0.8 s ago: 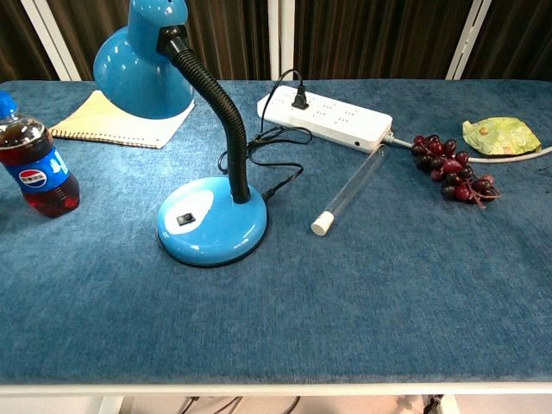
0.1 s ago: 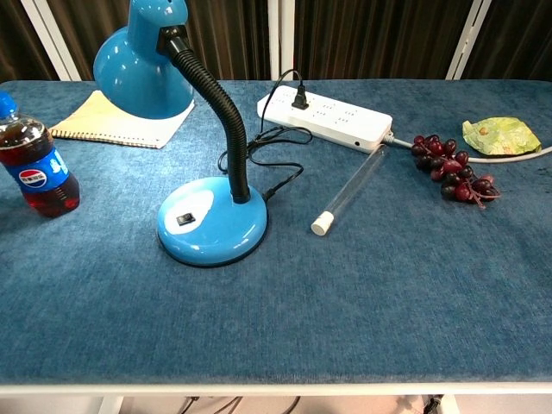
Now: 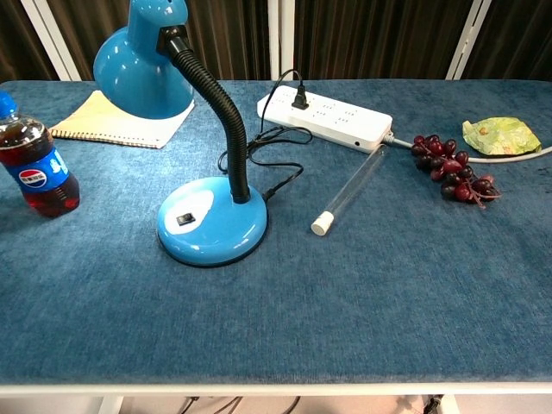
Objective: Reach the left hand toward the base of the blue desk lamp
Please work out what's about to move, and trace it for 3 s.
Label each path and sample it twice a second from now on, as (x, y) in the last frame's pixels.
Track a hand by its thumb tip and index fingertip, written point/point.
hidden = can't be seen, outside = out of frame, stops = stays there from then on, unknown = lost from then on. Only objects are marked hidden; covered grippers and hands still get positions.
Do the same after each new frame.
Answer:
black and silver robot hand: outside (71, 248)/(132, 189) (96, 252)/(152, 200) (120, 259)/(174, 210) (130, 261)/(185, 215) (135, 263)/(191, 218) (104, 236)/(157, 186)

